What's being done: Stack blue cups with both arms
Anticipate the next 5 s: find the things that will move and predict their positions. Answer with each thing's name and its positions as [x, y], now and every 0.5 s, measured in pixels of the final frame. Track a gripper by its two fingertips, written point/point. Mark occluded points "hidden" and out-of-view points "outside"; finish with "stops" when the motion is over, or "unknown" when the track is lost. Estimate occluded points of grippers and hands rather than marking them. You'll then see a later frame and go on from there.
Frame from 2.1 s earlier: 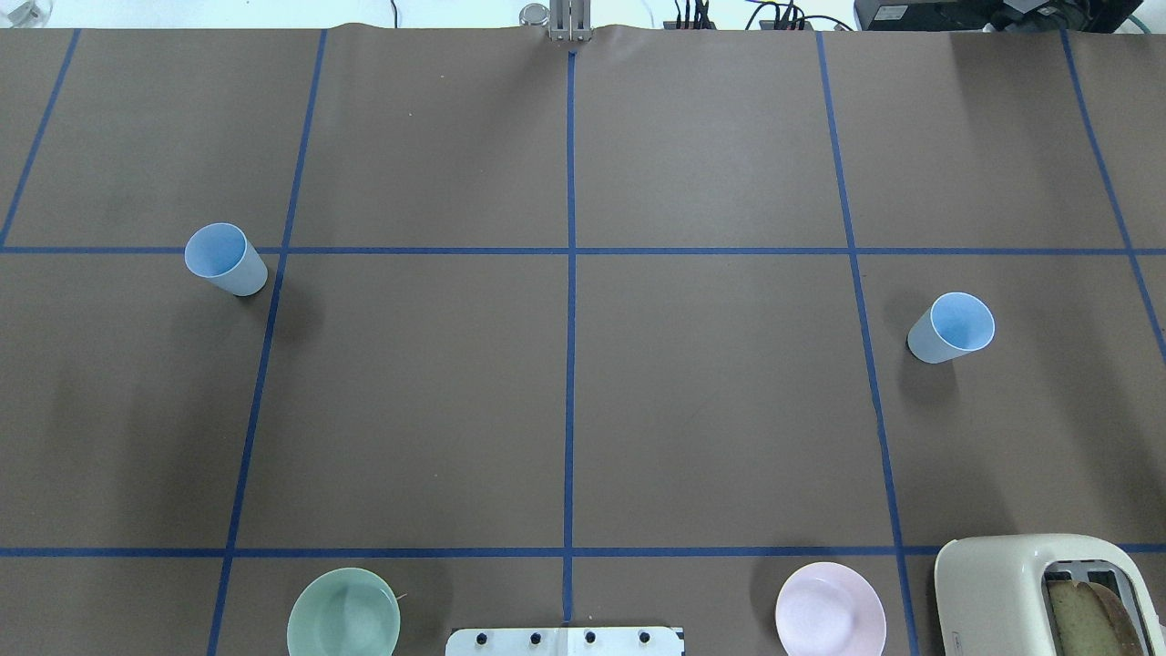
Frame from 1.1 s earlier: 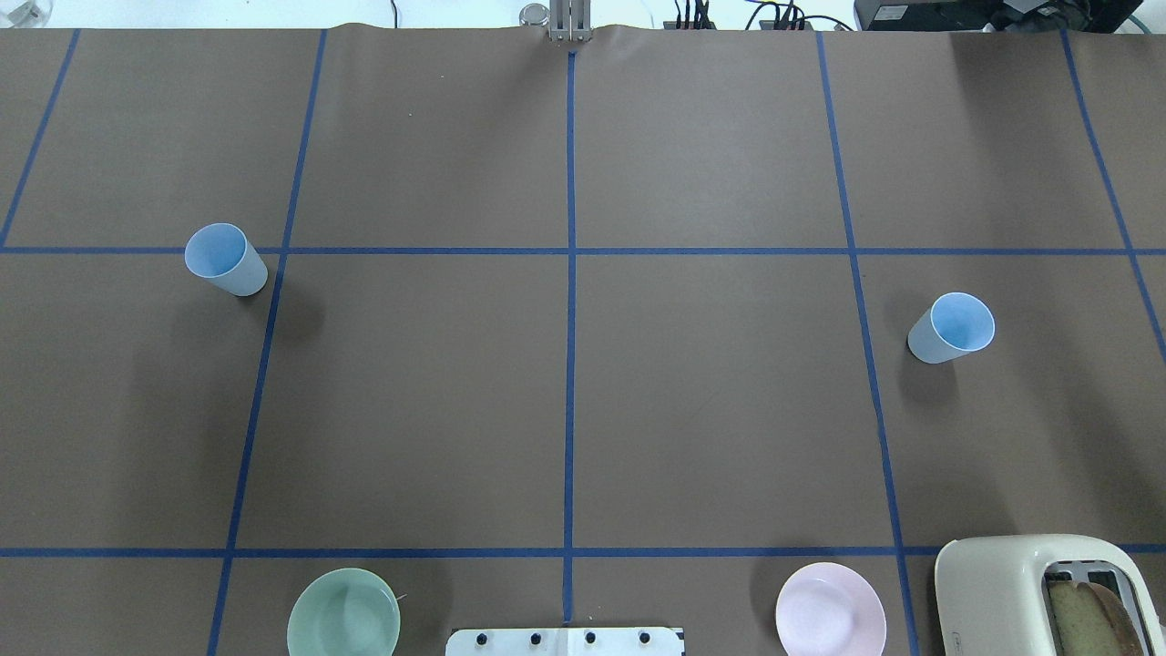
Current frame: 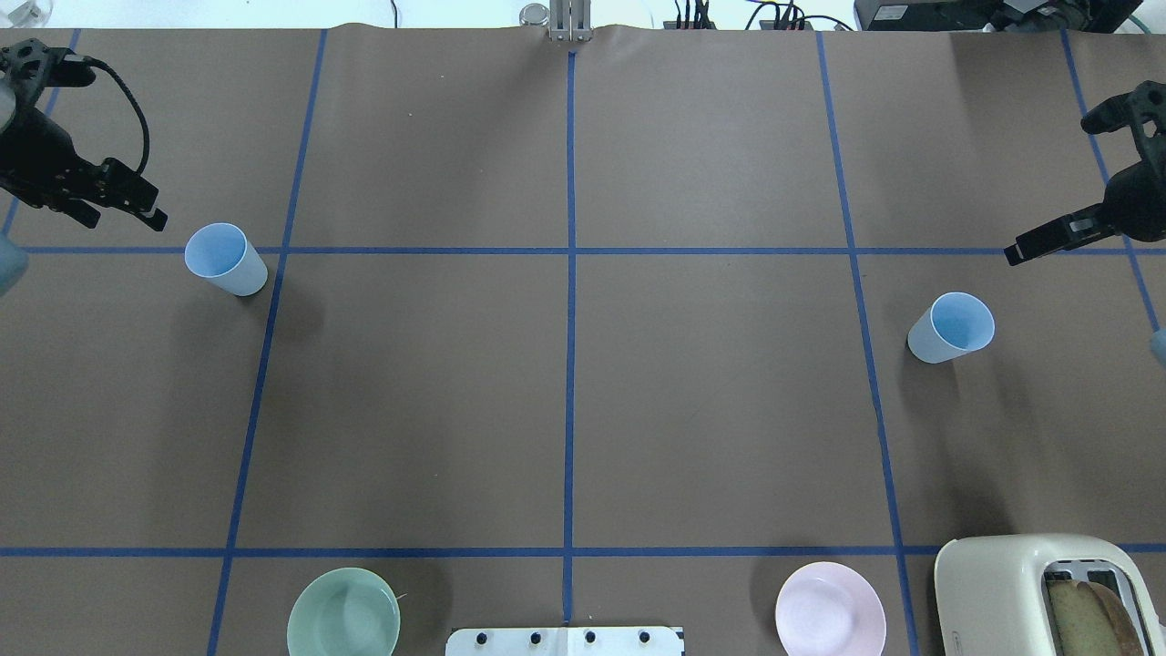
light blue cup: [226, 259] [226, 259] [226, 259] [229, 262] [232, 265] [250, 256] [281, 244] [333, 236] [384, 237] [437, 255] [491, 294]
light blue cup: [951, 328] [951, 328] [951, 328] [951, 328] [951, 328] [951, 328] [952, 329] [958, 331] [948, 309] [920, 283] [867, 260]
robot's left gripper: [103, 222]/[167, 226] [135, 238]/[195, 243] [157, 252]/[208, 257] [169, 262]/[216, 267] [191, 270]/[212, 272] [211, 264]/[213, 264] [247, 243]/[249, 243] [304, 241]/[305, 241] [351, 247]/[352, 247] [408, 252]/[410, 252] [477, 287]/[479, 287]
robot's right gripper: [1007, 260]/[1069, 241] [991, 286]/[1050, 269] [982, 300]/[1039, 283] [967, 320]/[1023, 300] [956, 334]/[1007, 314] [956, 335]/[997, 318] [965, 333]/[989, 323] [983, 323]/[986, 323] [985, 313]/[987, 312] [951, 264]/[953, 263] [911, 233]/[913, 232]

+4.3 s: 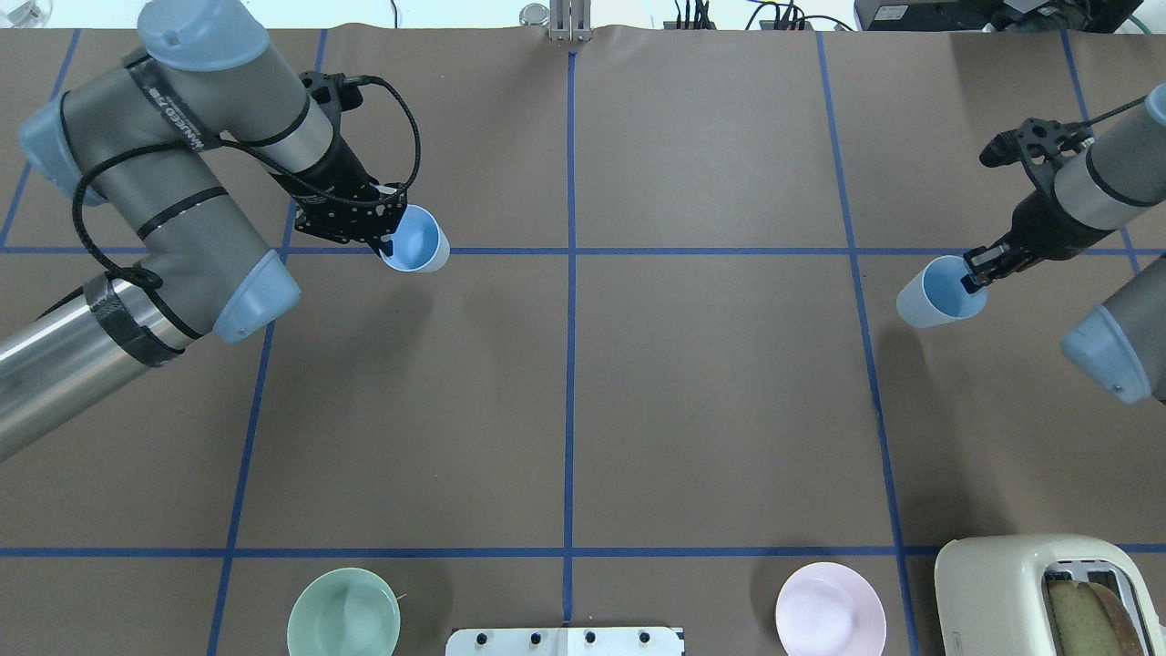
light blue cup: [414, 239] [468, 278] [522, 317] [569, 353] [570, 369] stops
light blue cup: [942, 293] [890, 270] [837, 246] [790, 225] [772, 218] [757, 215] [679, 252] [591, 290] [561, 315] [566, 326] [567, 339]
robot's left gripper: [384, 249]/[386, 249] [446, 269]/[448, 268] [509, 314]/[511, 314] [540, 364]/[542, 363] [539, 377]/[541, 377] [524, 361]/[559, 356] [410, 300]/[481, 293] [314, 257]/[382, 258] [281, 255]/[347, 261] stops
robot's right gripper: [968, 285]/[970, 284] [929, 243]/[931, 243] [865, 228]/[867, 227] [816, 221]/[818, 221] [802, 215]/[804, 215] [781, 211]/[784, 211] [698, 252]/[700, 251] [622, 290]/[624, 289] [594, 310]/[596, 310] [599, 322]/[601, 322] [598, 332]/[600, 332]

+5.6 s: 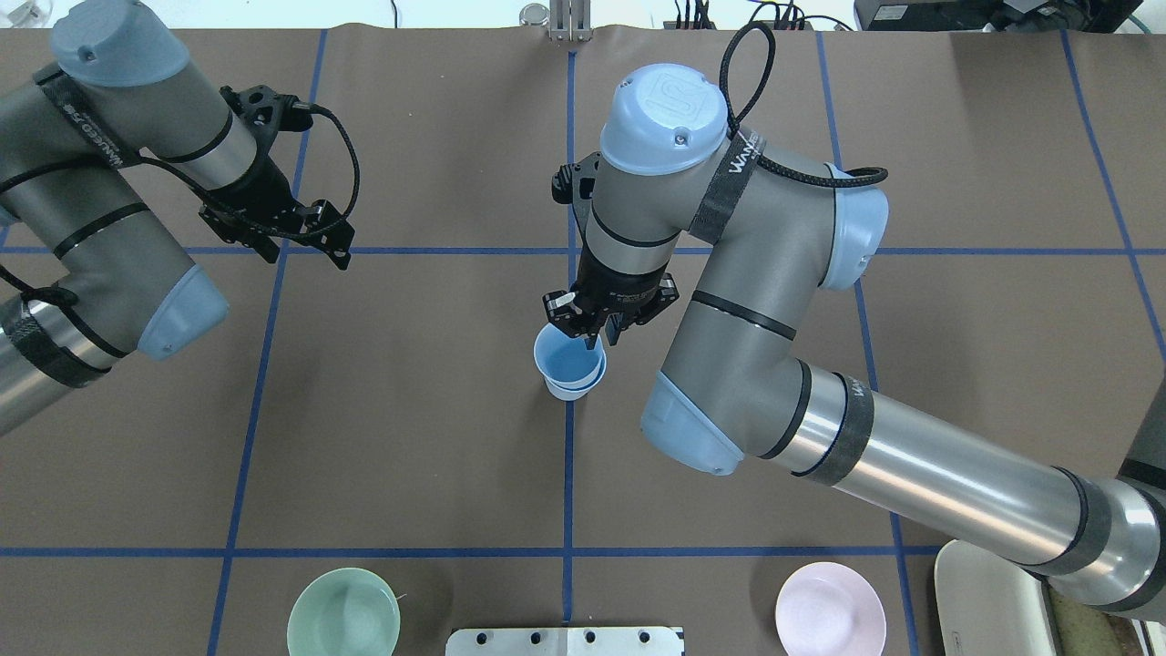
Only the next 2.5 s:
robot's left gripper: [278, 257]/[343, 263] [275, 255]/[340, 261] [234, 216]/[298, 225] [101, 163]/[164, 181] outside/[0, 182] outside
robot's right gripper: [596, 340]/[607, 338] [569, 336]/[637, 323] [662, 232]/[740, 226] [887, 123]/[967, 119] [1095, 109]/outside outside

